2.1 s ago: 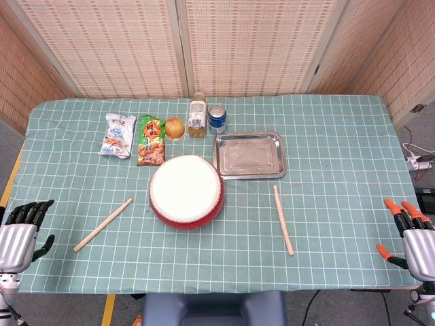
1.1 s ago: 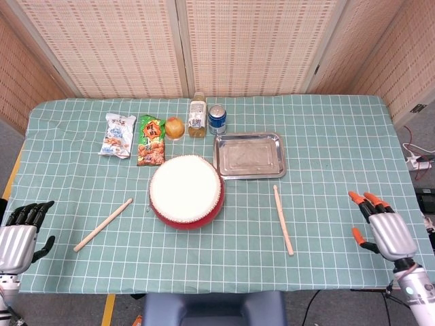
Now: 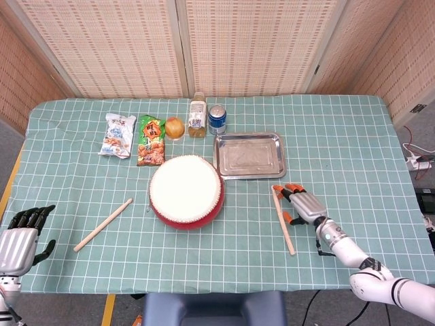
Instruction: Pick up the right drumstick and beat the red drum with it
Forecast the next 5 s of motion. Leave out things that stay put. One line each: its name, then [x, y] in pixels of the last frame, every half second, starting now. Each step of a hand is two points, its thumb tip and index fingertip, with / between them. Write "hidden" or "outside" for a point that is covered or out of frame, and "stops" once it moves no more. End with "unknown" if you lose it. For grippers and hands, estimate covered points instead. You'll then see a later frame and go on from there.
wooden drumstick: [283, 221] [273, 227] [268, 230] [270, 227] [272, 220] [273, 217] [273, 217] [273, 215] [274, 205] [284, 193] [293, 190]
right hand: [285, 213]/[273, 187] [269, 224]/[255, 198] [268, 236]/[252, 206] [282, 237]/[267, 199] [289, 226]/[277, 188] [271, 225]/[263, 202] [260, 222]/[256, 211] [259, 219]/[256, 212] [264, 210]/[262, 203] [284, 194]/[282, 184] [296, 185]/[288, 177]

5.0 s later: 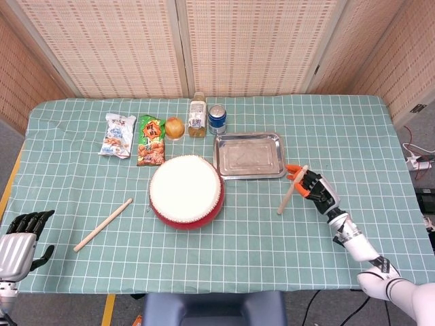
wooden drumstick: [293, 190] [300, 191] [303, 197] [302, 199] [292, 201] [285, 204] [283, 200] [273, 189] [243, 174] [235, 169] [235, 168]
right hand: [296, 185]/[288, 177] [294, 191]/[285, 182] [291, 203]/[284, 196] [282, 207]/[282, 202] [271, 211]/[278, 209] [265, 210]/[280, 212] [262, 206]/[280, 209] [256, 195]/[273, 197] [236, 178]/[247, 177] [230, 172]/[239, 171] [230, 171]/[239, 170]

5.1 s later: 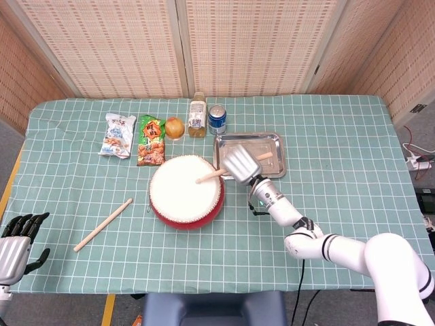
robot's right hand: [236, 166] [228, 161] [235, 168] [227, 162] [235, 167] [236, 167] [236, 164] [238, 166] [232, 168] [235, 170] [231, 167]

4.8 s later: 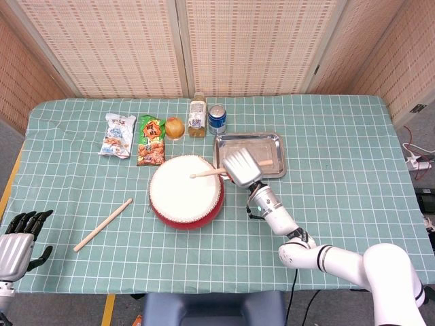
wooden drumstick: [232, 169] [236, 170] [234, 166] [234, 168] [250, 161] [273, 164] [261, 161] [257, 160] [258, 161] stops
right hand: [225, 173]/[237, 172] [230, 174]/[241, 173] [228, 170]/[239, 169] [228, 171]/[239, 171] [244, 163]/[255, 164] [267, 156]/[275, 163] [262, 165]/[260, 152] [258, 168]/[254, 137] [297, 197]/[296, 159] [335, 225]/[338, 182] [366, 247]/[371, 200]

